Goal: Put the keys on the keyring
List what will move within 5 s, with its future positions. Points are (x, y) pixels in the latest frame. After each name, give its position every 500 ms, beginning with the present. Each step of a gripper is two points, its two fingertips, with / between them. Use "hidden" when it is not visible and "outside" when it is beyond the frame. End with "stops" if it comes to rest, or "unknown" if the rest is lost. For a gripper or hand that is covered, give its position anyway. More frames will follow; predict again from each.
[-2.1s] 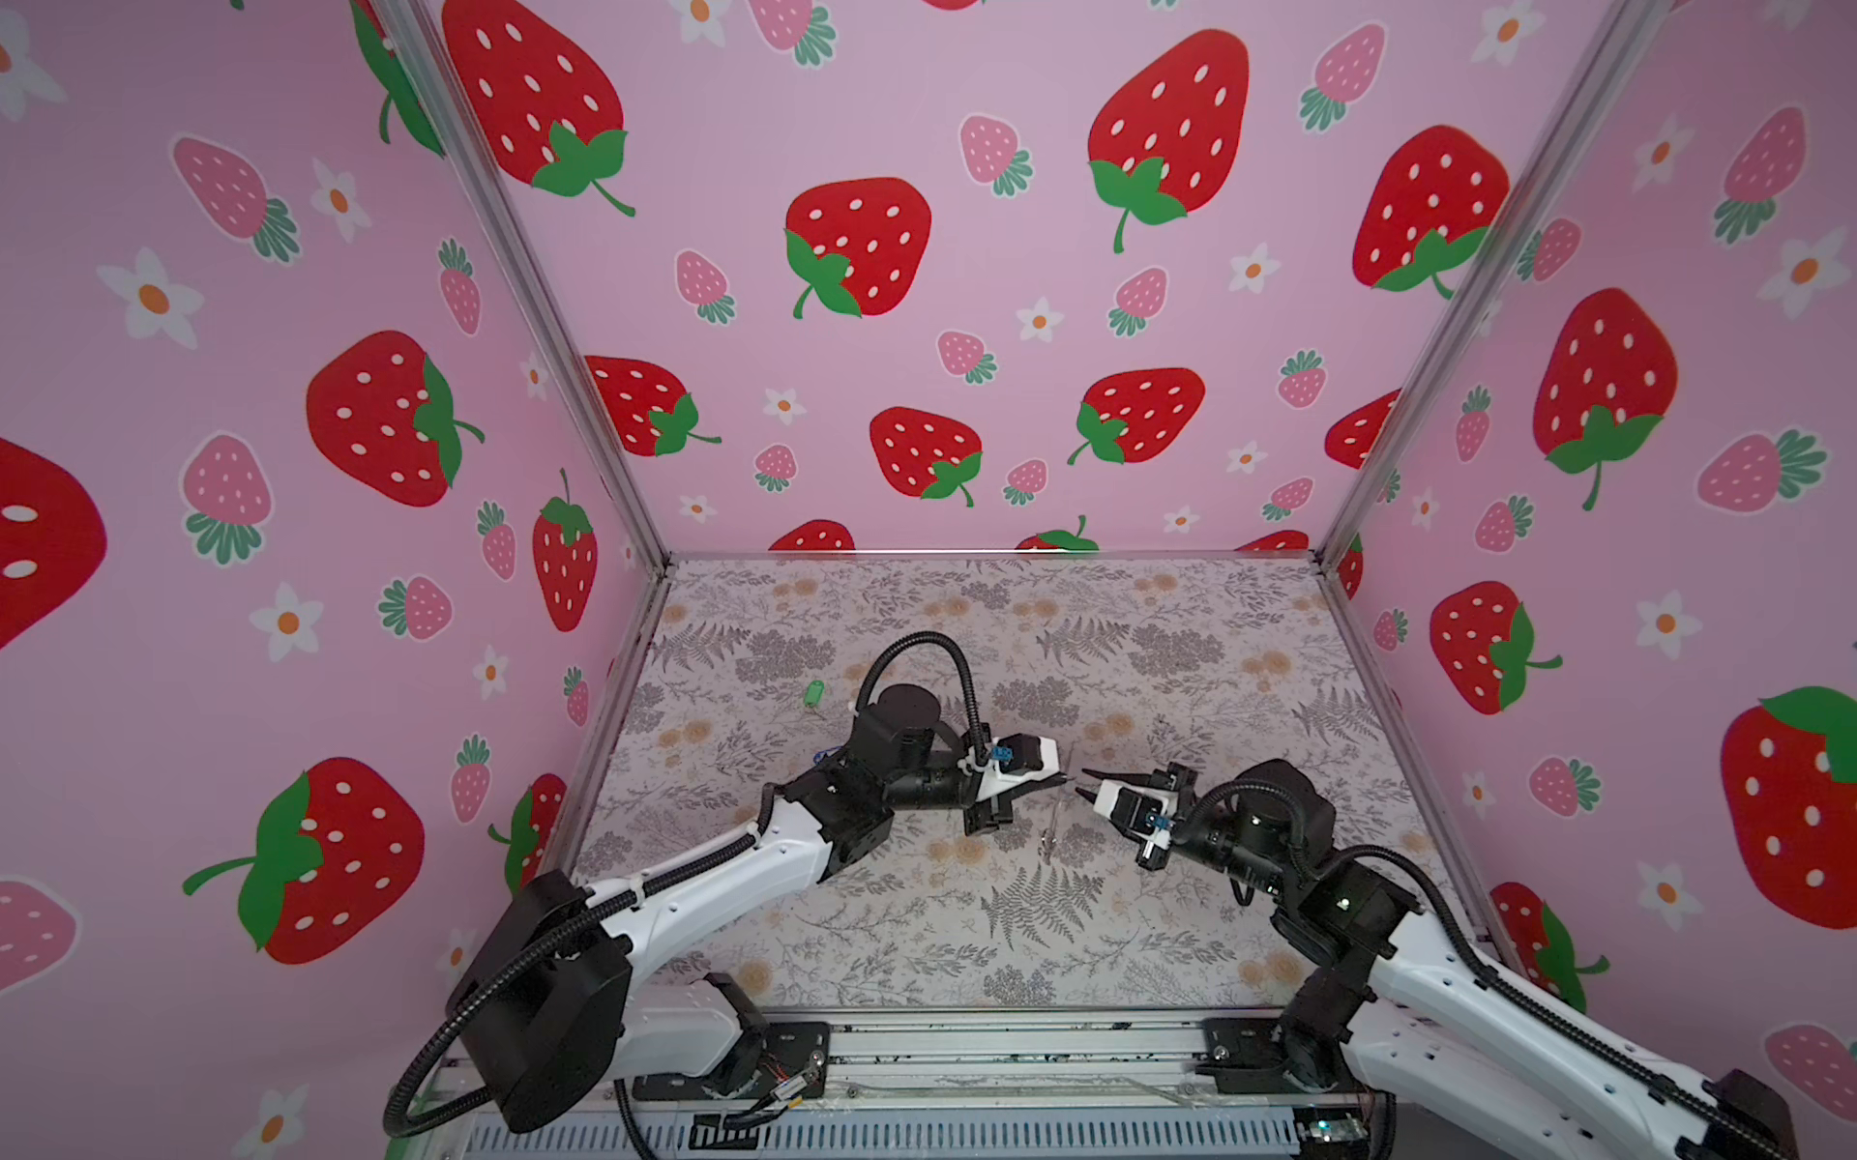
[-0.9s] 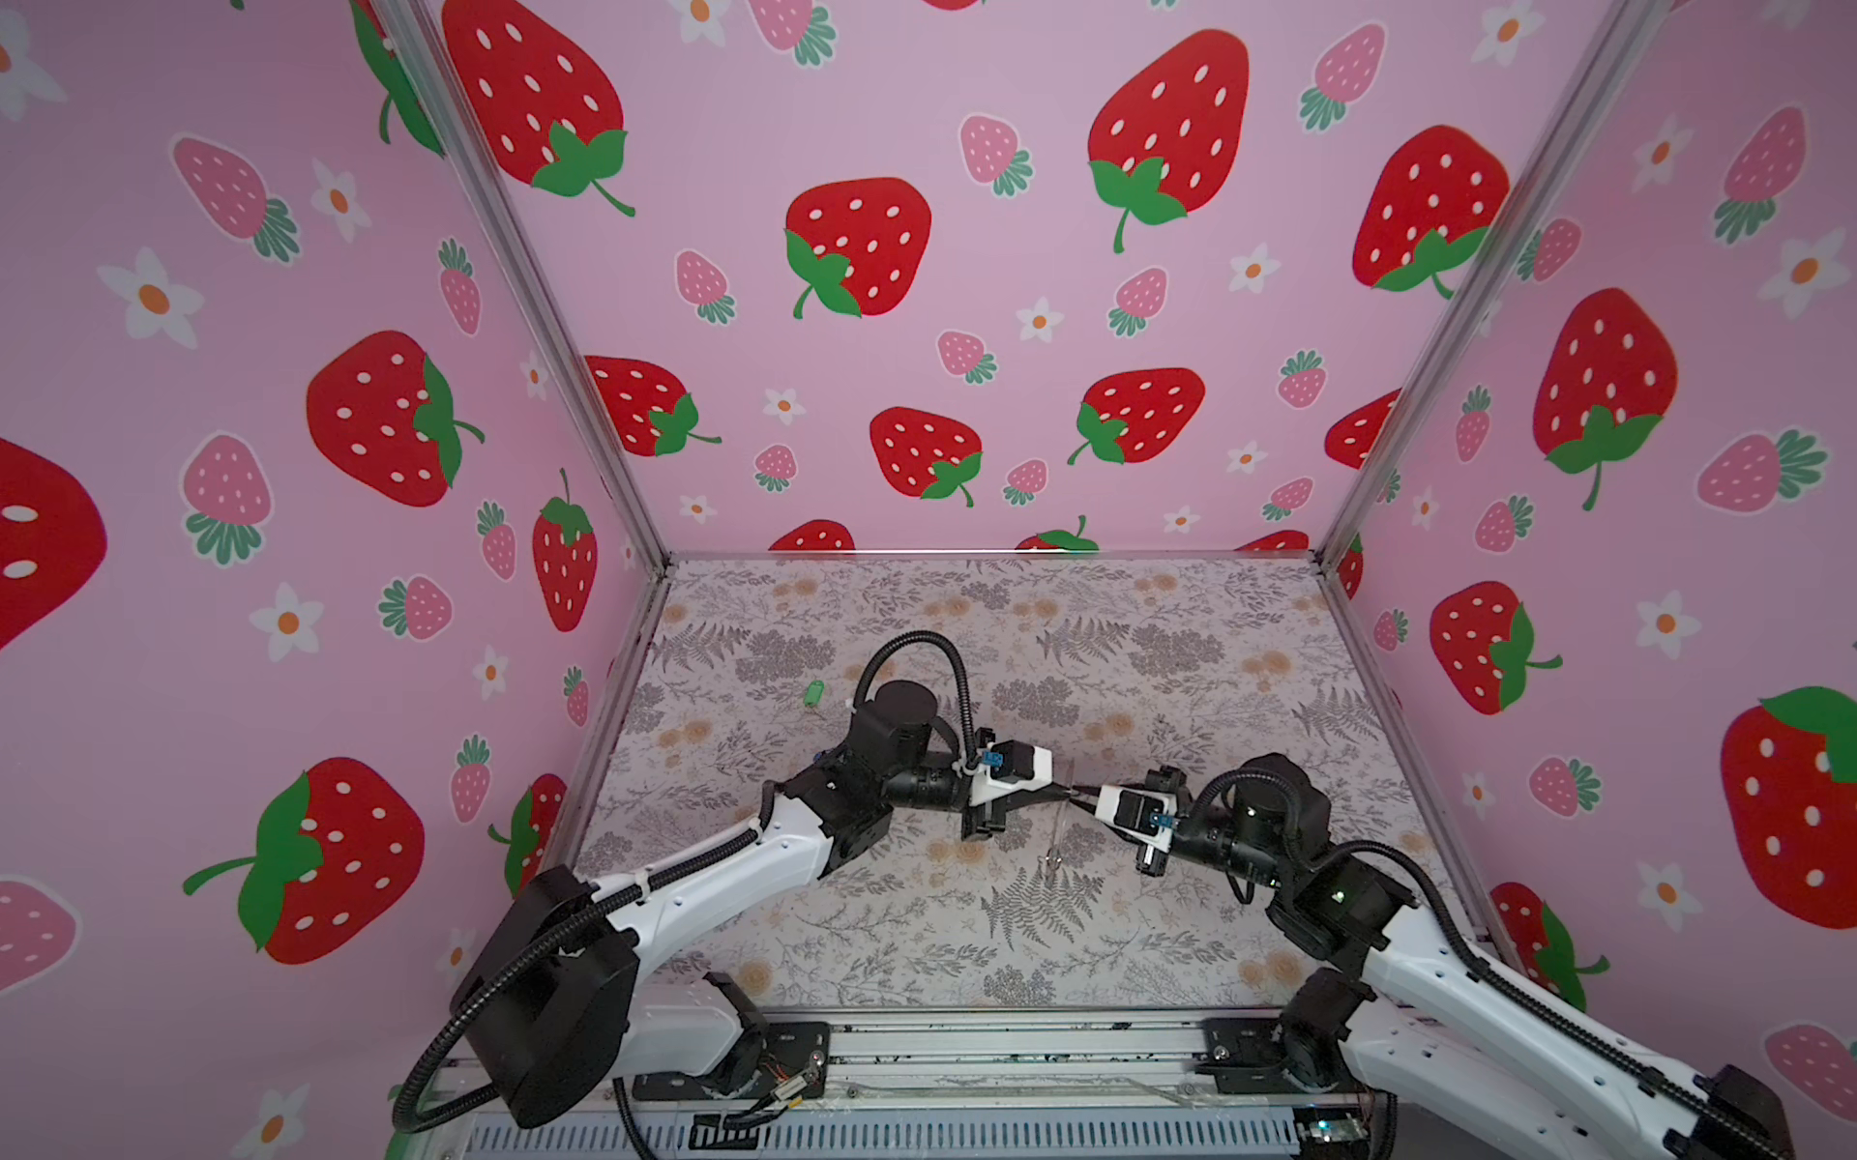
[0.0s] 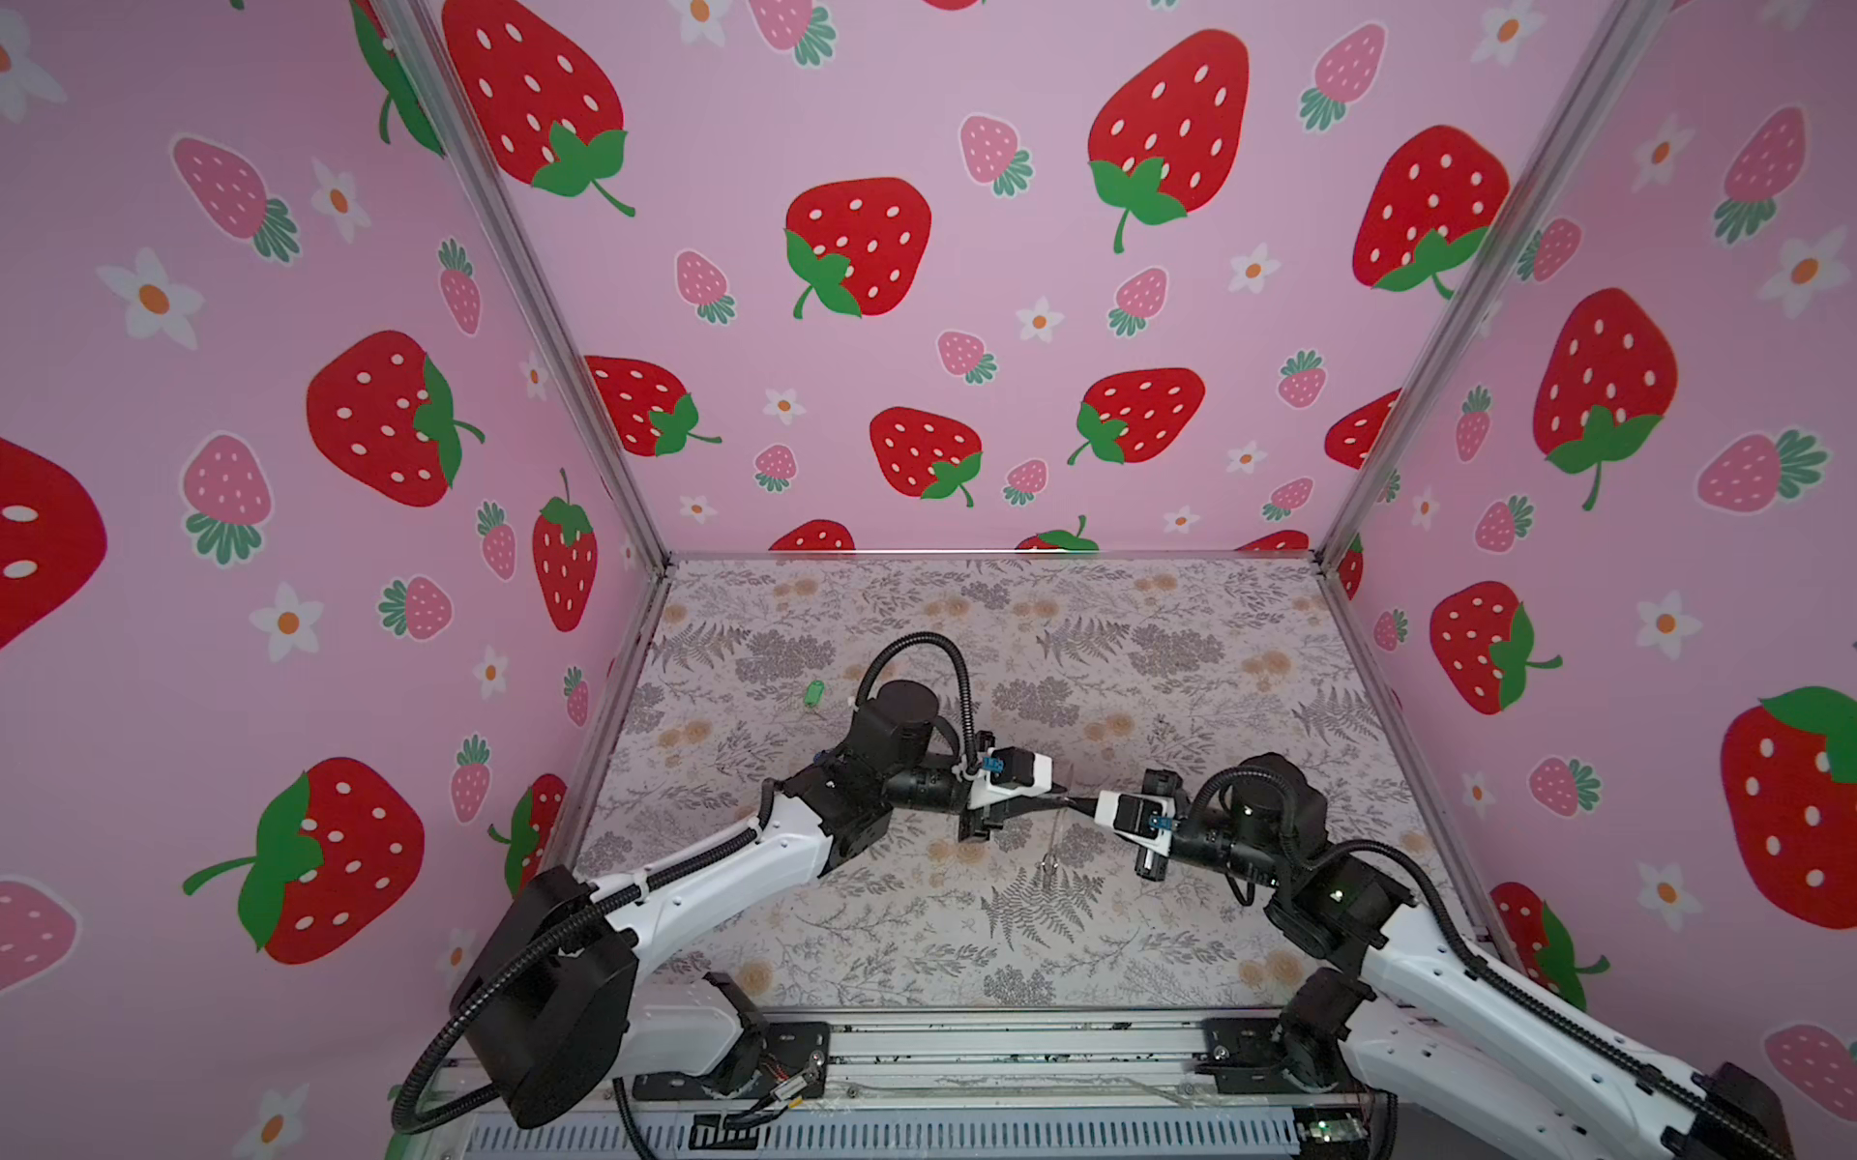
robot's left gripper: (1065, 793)/(1064, 805) (1039, 745)/(1045, 788) (982, 724)/(997, 748) (851, 706)/(870, 706) (840, 761)/(853, 759) (838, 754)/(846, 752) (836, 756)/(846, 754) (838, 759)/(844, 758) (839, 761)/(844, 760) (843, 759)/(844, 759) (837, 741)/(848, 739)

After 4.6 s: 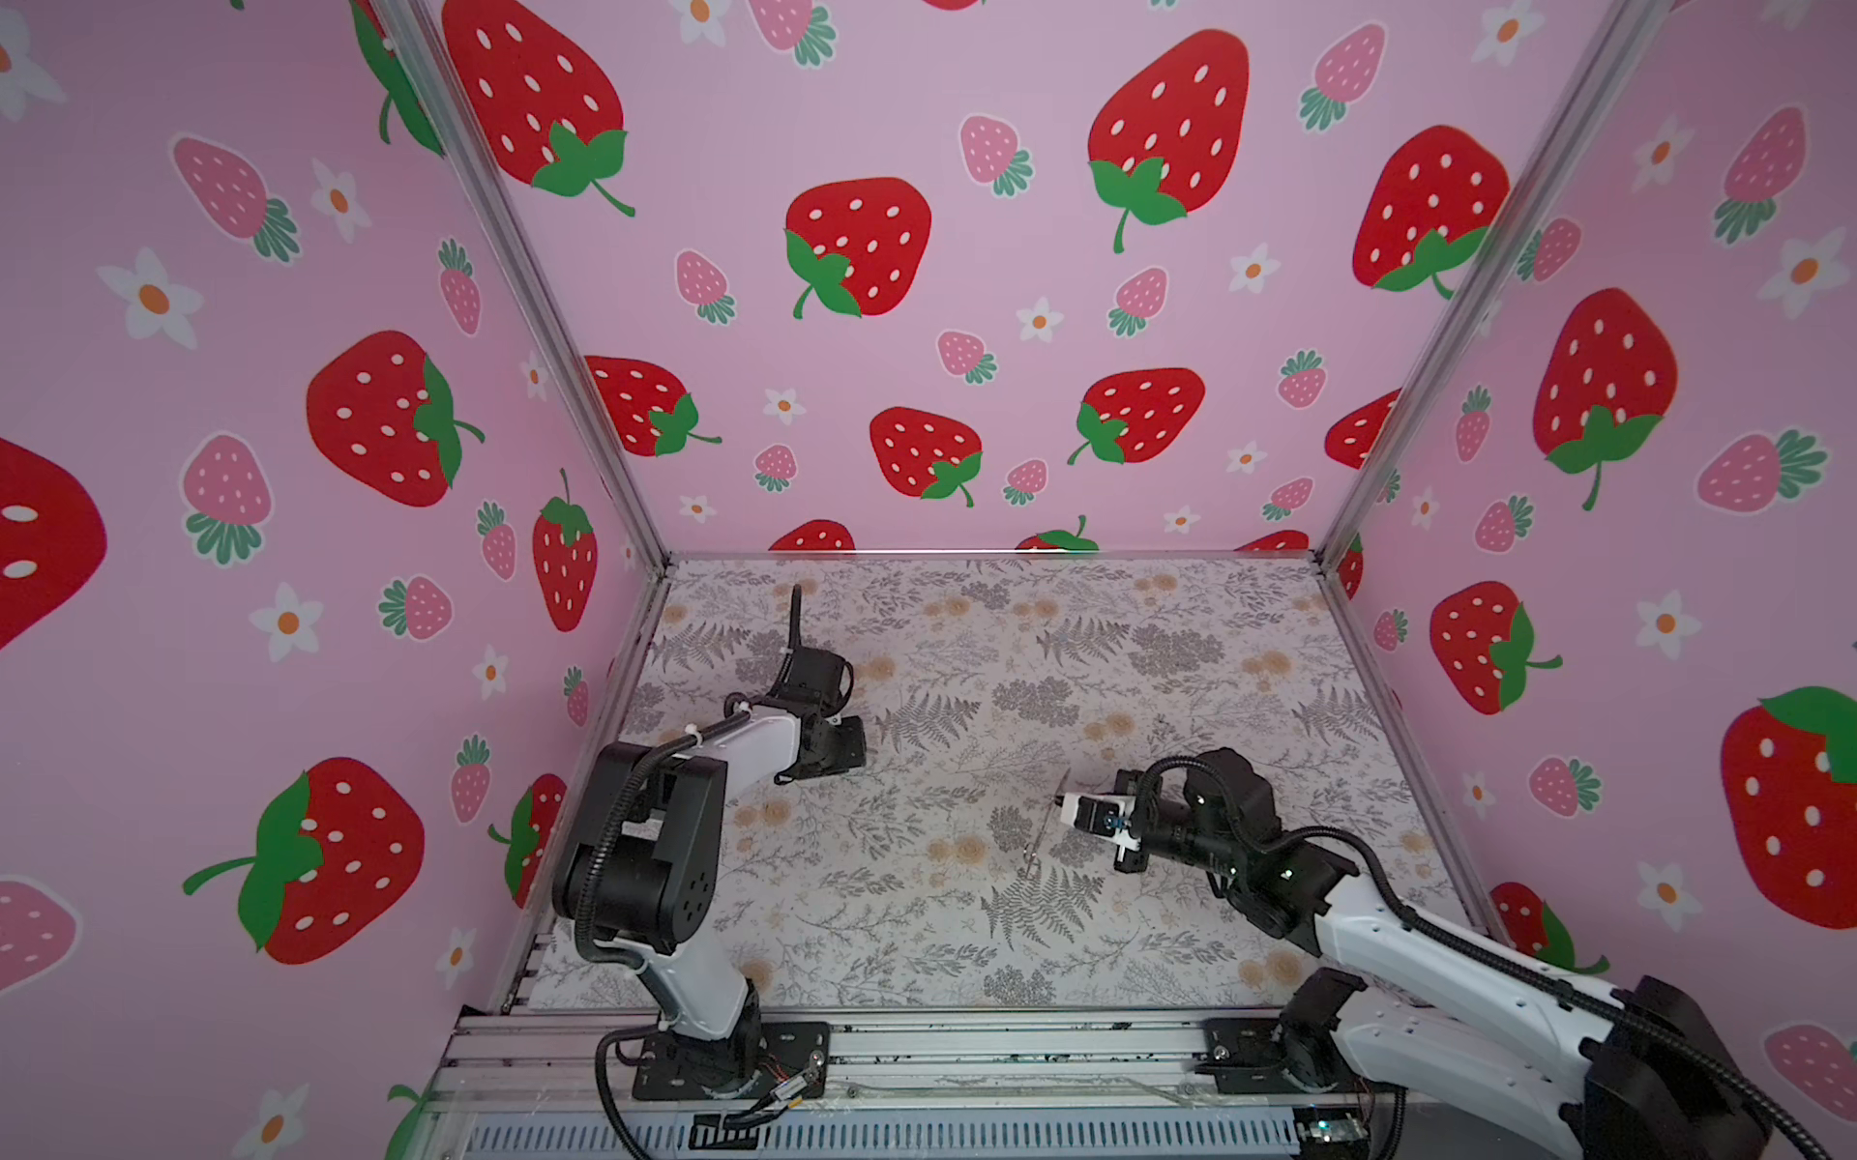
key with blue tag: hidden hidden hidden hidden hidden hidden hidden hidden (957, 742) (983, 770) (1010, 780)
robot's left gripper: (844, 757)/(845, 757) (836, 746)/(851, 744) (837, 757)/(853, 755) (839, 751)/(853, 749) (841, 750)/(850, 750) (842, 749)/(848, 748) (843, 749)/(845, 748) (870, 725)/(870, 726) (936, 727)/(937, 728) (979, 763)/(980, 764) (1004, 768)/(1004, 769)

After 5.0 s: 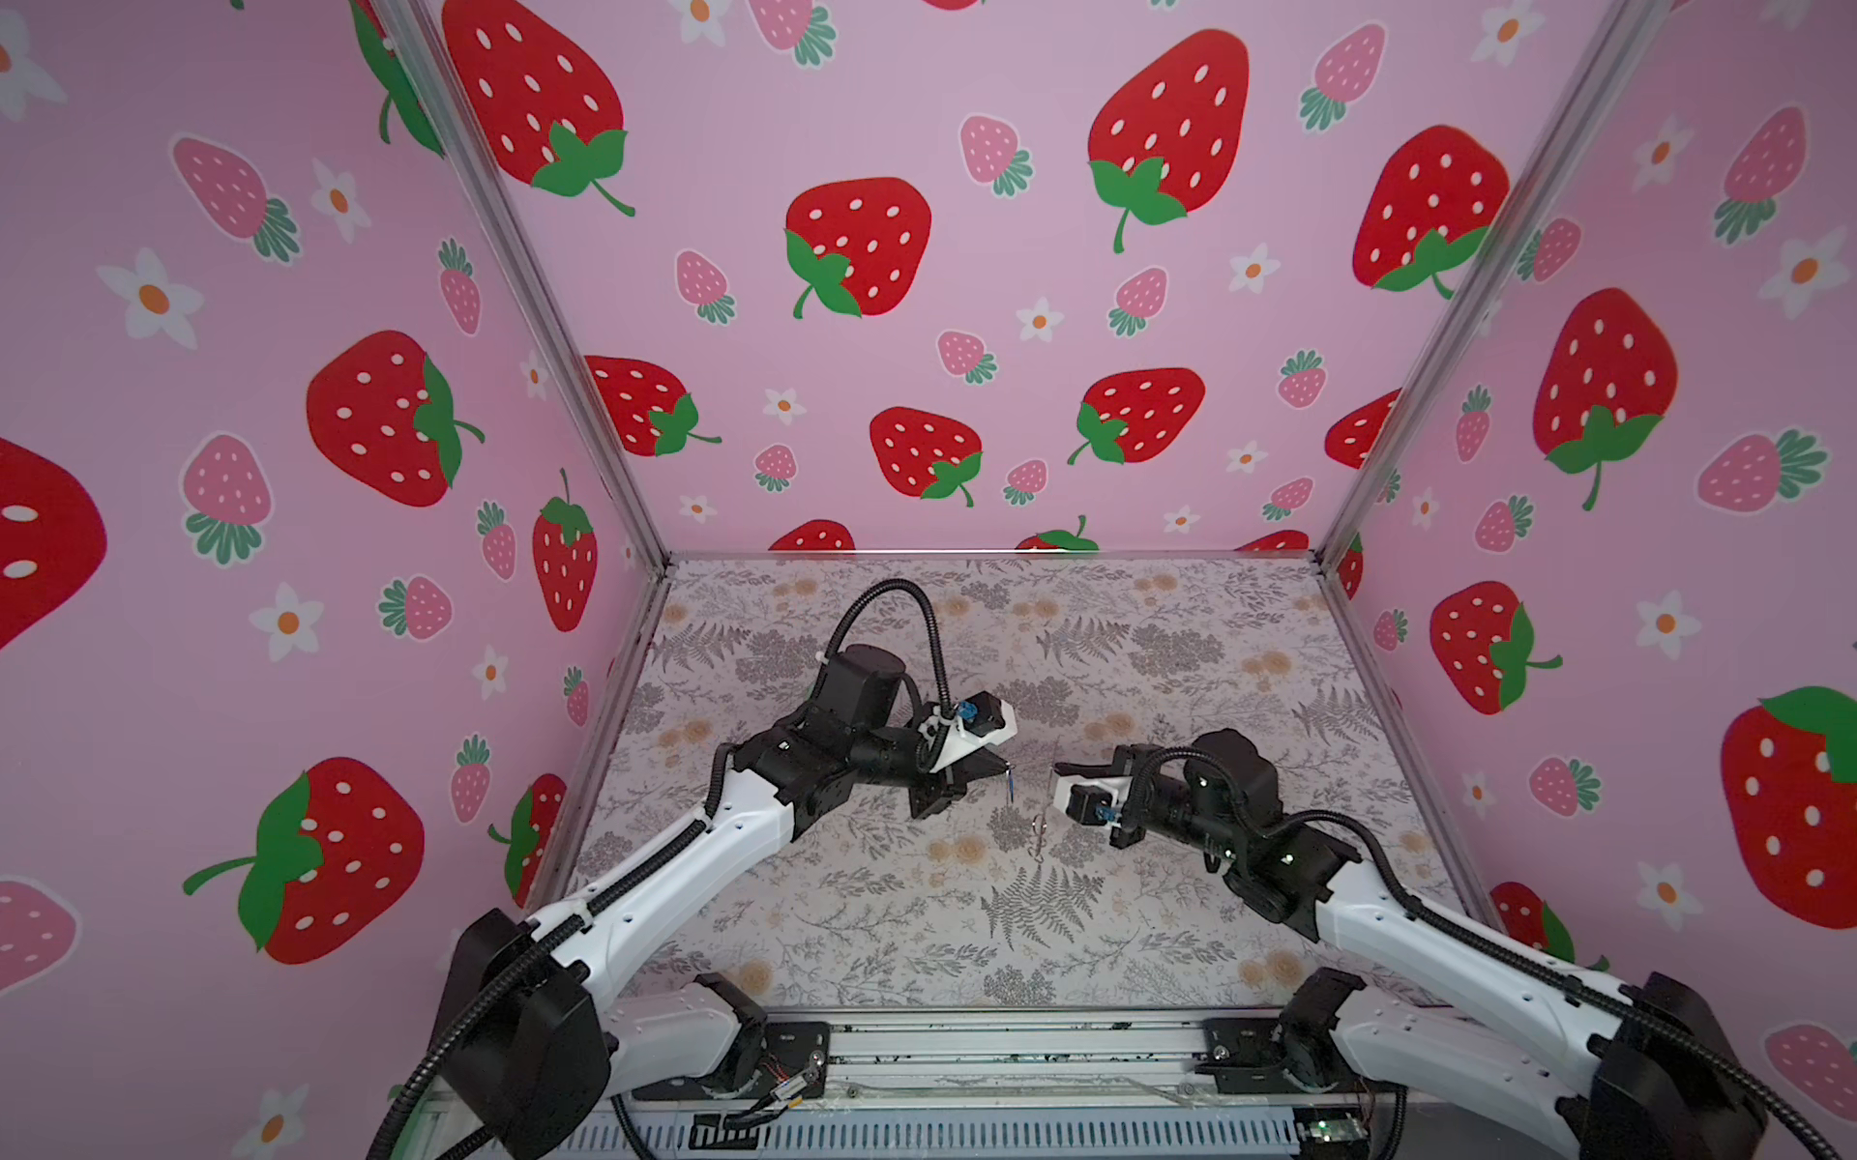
key with blue tag: (1010, 780) (1033, 783) (1042, 780) (1047, 773) (1045, 776) (1046, 776) (1047, 775) (1045, 779) (1034, 796) stops
robot's left gripper: (1004, 768)/(1004, 769) (1029, 773)/(1029, 774) (1036, 771)/(1036, 772) (1040, 761)/(1041, 762) (1039, 768)/(1040, 769) (1041, 762)/(1041, 762) (1039, 760)/(1039, 761) (1039, 760)/(1039, 760) (1015, 756)/(1020, 790) (1020, 766)/(1020, 797) (1021, 779)/(1020, 795)

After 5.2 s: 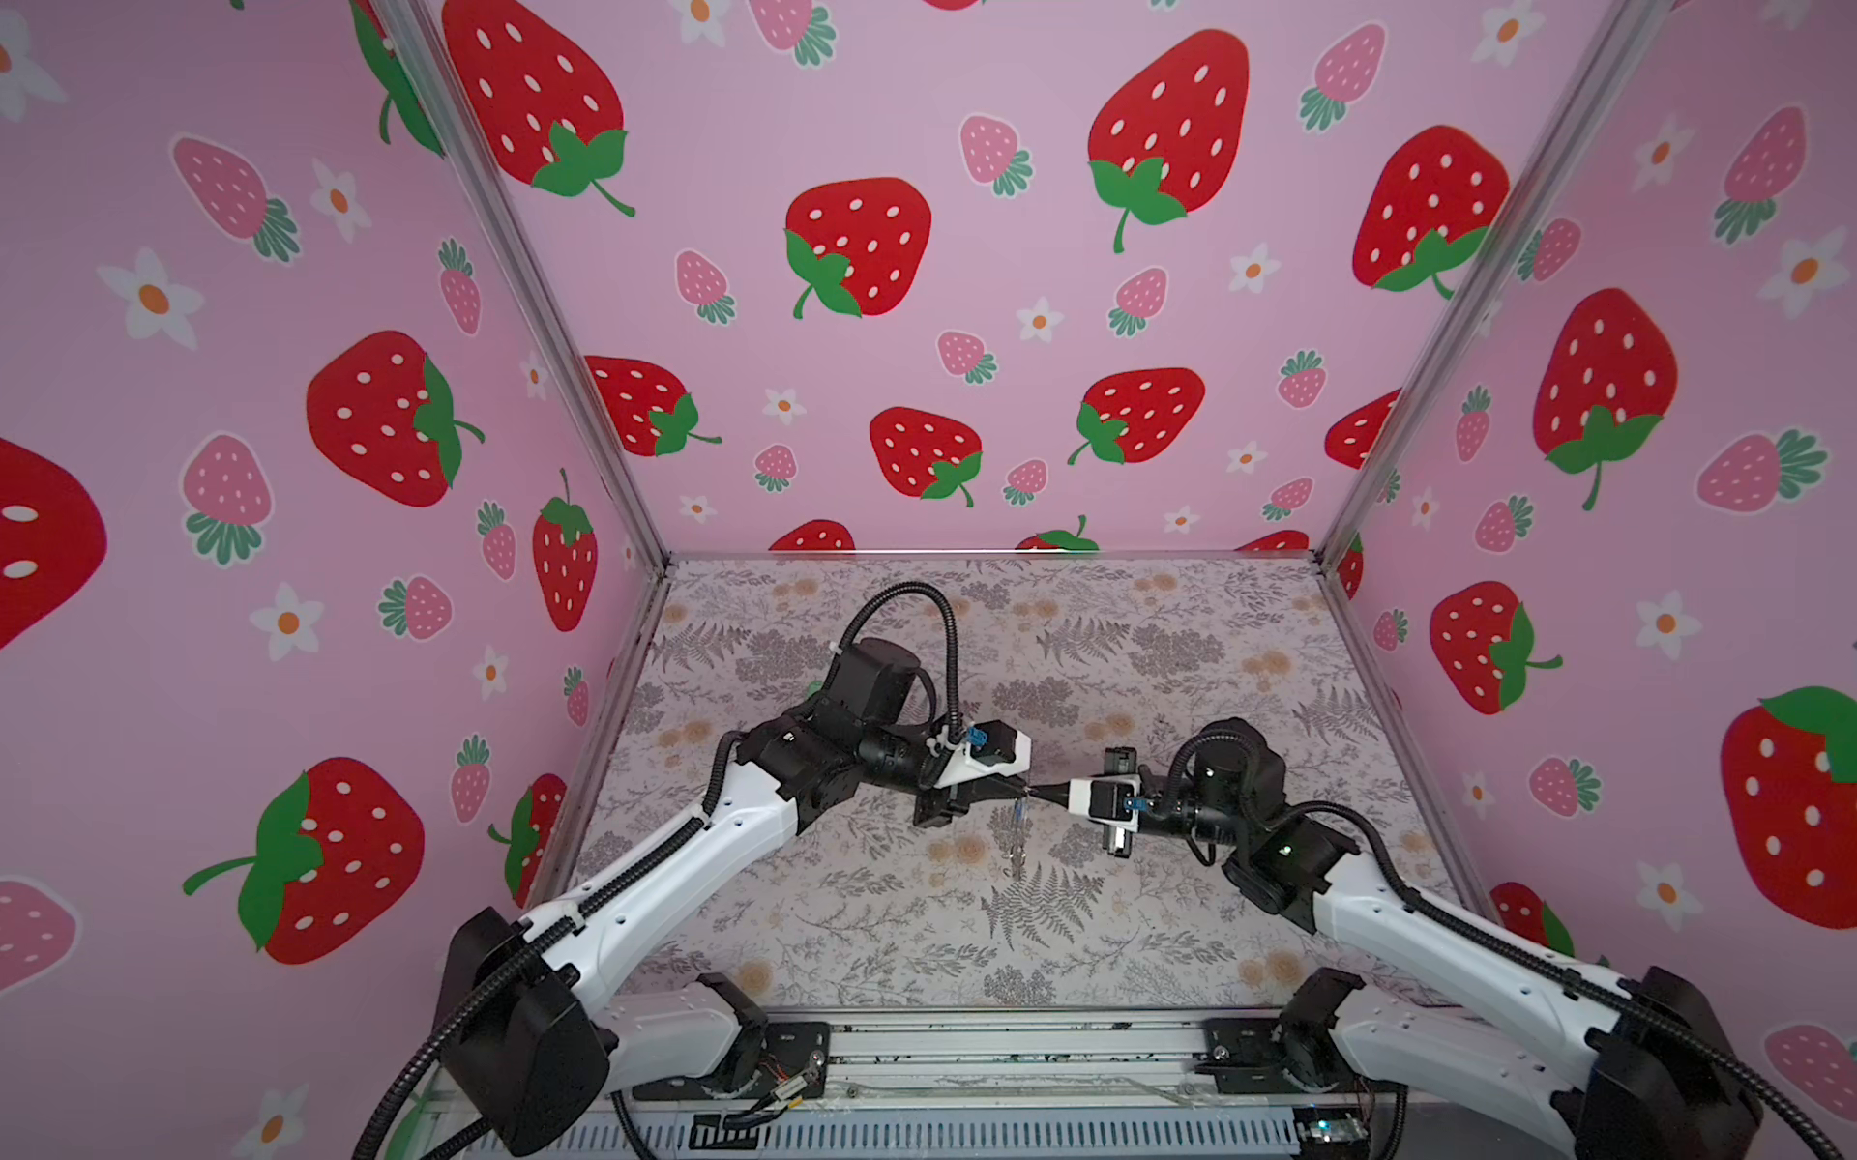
robot's left gripper: (1024, 787)/(1024, 795) (1024, 785)/(1024, 786) (1028, 778)/(1028, 780) (1027, 783)/(1027, 784) (1028, 783)/(1028, 784) (1024, 769)/(1025, 782) (990, 741)/(998, 772) (1017, 751)/(1020, 774) stops
robot's right gripper: (1031, 790)/(1031, 790) (1037, 790)/(1039, 770) (1044, 784)/(1046, 771) (1040, 787)/(1042, 776) (1039, 783)/(1040, 780) (1034, 774)/(1034, 774) (1035, 765)/(1035, 765) (1032, 767)/(1032, 767) (1032, 771)/(1032, 771) (1032, 772)/(1032, 772) (1045, 771)/(1049, 753)

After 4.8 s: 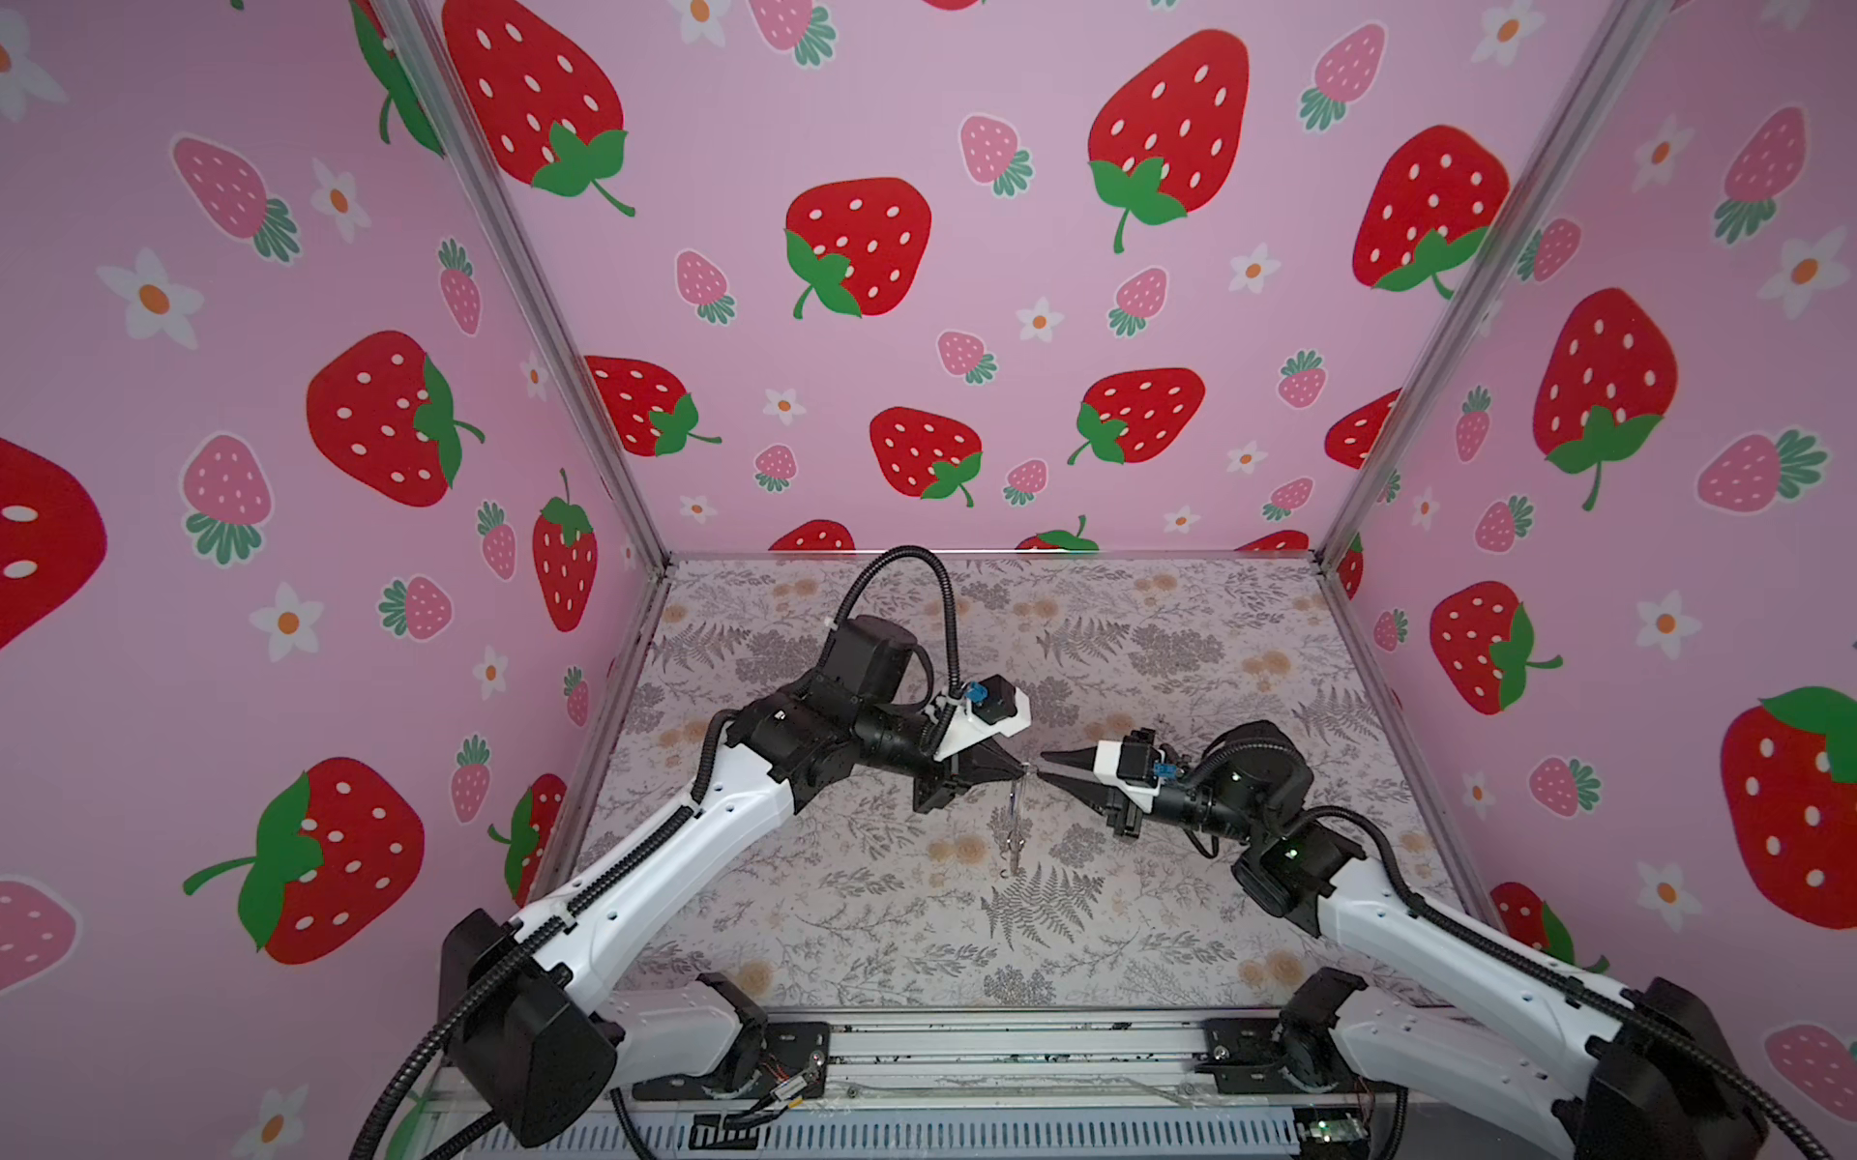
large metal keyring: (1013, 824) (1015, 819) (1017, 817) (1019, 815) (1021, 815) (1024, 815) (1024, 812) (1024, 807) (1030, 803) (1037, 798) (1048, 800)

